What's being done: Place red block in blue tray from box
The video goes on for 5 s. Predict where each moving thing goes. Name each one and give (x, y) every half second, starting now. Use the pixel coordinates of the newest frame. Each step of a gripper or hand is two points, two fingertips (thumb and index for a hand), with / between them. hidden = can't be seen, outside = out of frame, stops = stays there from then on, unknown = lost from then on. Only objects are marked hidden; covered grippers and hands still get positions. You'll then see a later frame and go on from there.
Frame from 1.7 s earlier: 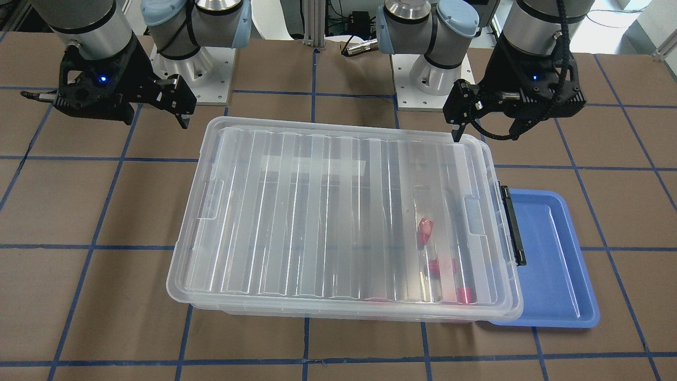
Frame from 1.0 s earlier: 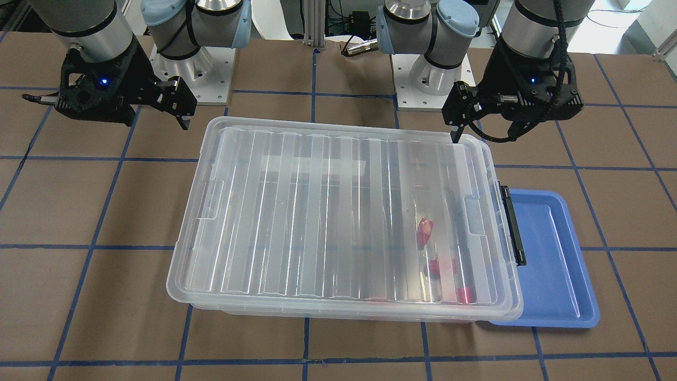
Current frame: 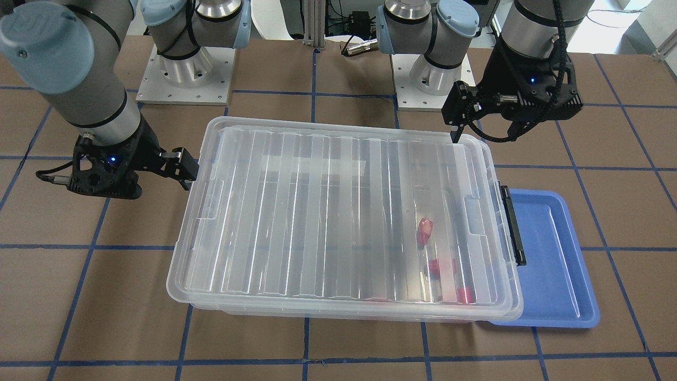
clear plastic box lid: (345, 216) (345, 216) (345, 216) (345, 216) (331, 216) (307, 216) (282, 215) (262, 215) (252, 214) (247, 213) (245, 213)
robot's right gripper: (186, 185)/(138, 180) (192, 206)/(145, 203) (195, 211)/(149, 208) (196, 213)/(150, 211) (187, 214)/(140, 214) (159, 216)/(112, 217) (134, 216)/(86, 218) (114, 214)/(65, 216) (102, 212)/(53, 216) (99, 210)/(49, 215) (97, 189)/(45, 192)

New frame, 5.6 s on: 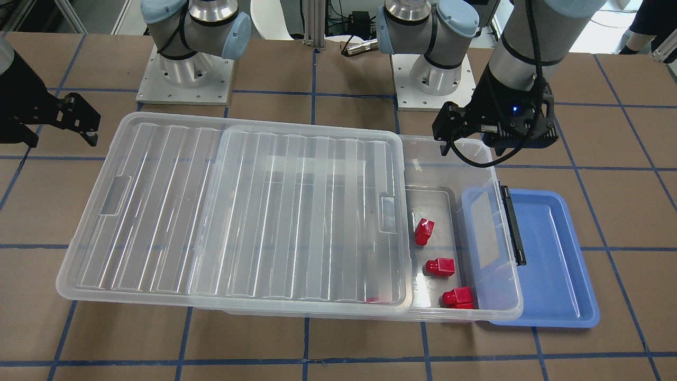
red block: (424, 231) (424, 231) (424, 231) (424, 231) (424, 231) (424, 231) (424, 231) (425, 232) (425, 234) (432, 234) (464, 219)
robot's left gripper: (494, 154)/(445, 153) (472, 191)/(429, 188) (462, 211)/(421, 207) (456, 216)/(417, 212) (455, 217)/(418, 213) (449, 219)/(412, 214) (447, 222)/(411, 218) (444, 224)/(409, 220) (435, 229)/(411, 226) (435, 230)/(421, 229) (458, 212)/(443, 210)

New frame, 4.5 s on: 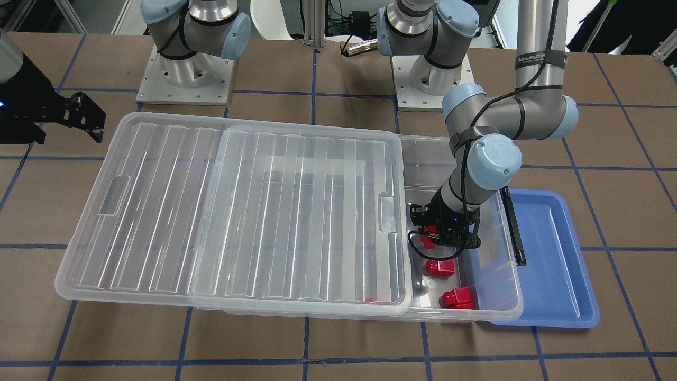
red block: (428, 236) (461, 220) (500, 214) (554, 229) (558, 240) (535, 249) (529, 252) stops
human hand: outside outside outside (587, 20)/(580, 28) (581, 23)/(573, 30) (571, 27)/(563, 35) outside outside outside (607, 26)/(598, 33) (606, 17)/(598, 25)
robot's left gripper: (434, 230)/(421, 229) (455, 215)/(439, 213) (511, 203)/(494, 201) (576, 216)/(561, 212) (557, 241)/(543, 238) (540, 244)/(526, 242) (569, 243)/(534, 238) (583, 207)/(539, 202) (525, 164)/(473, 158) (490, 142)/(437, 138) (490, 141)/(437, 137)
robot's right gripper: (99, 138)/(45, 139) (99, 138)/(46, 139) (102, 138)/(49, 138) (102, 138)/(48, 139) (102, 139)/(49, 139) (102, 139)/(48, 139) (102, 138)/(49, 139) (100, 139)/(47, 139) (87, 153)/(34, 152) (71, 175)/(21, 173) (78, 184)/(30, 182)

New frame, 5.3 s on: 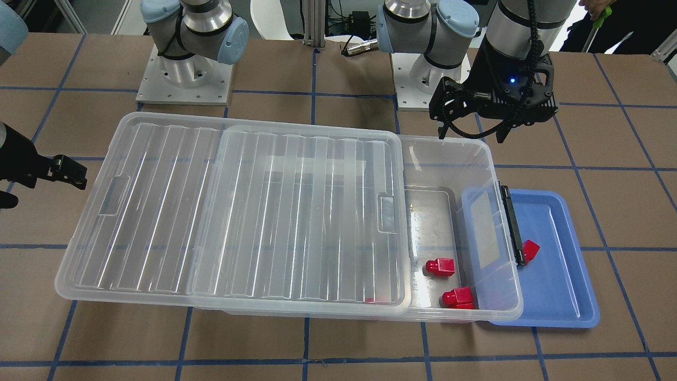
clear plastic box lid: (245, 213) (245, 213) (256, 213) (274, 215) (293, 216) (318, 217) (337, 217) (344, 217) stops
human hand: (606, 12)/(598, 20) (608, 8)/(600, 16) (614, 8)/(605, 15) (622, 10)/(612, 17) (628, 12)/(618, 19) (630, 13)/(619, 21) (632, 16)/(621, 23) (633, 18)/(621, 25) (630, 19)/(619, 26) (616, 17)/(606, 24) (614, 5)/(604, 12)
robot's left gripper: (496, 140)/(443, 136) (501, 137)/(448, 133) (509, 135)/(456, 131) stops
robot's right gripper: (82, 184)/(35, 182) (86, 188)/(40, 186) (94, 193)/(47, 191) (110, 196)/(64, 194) (137, 198)/(91, 195) (162, 200)/(117, 196) (183, 203)/(139, 197) (183, 203)/(138, 197) (171, 163)/(120, 157) (172, 134)/(121, 128) (181, 131)/(129, 126)

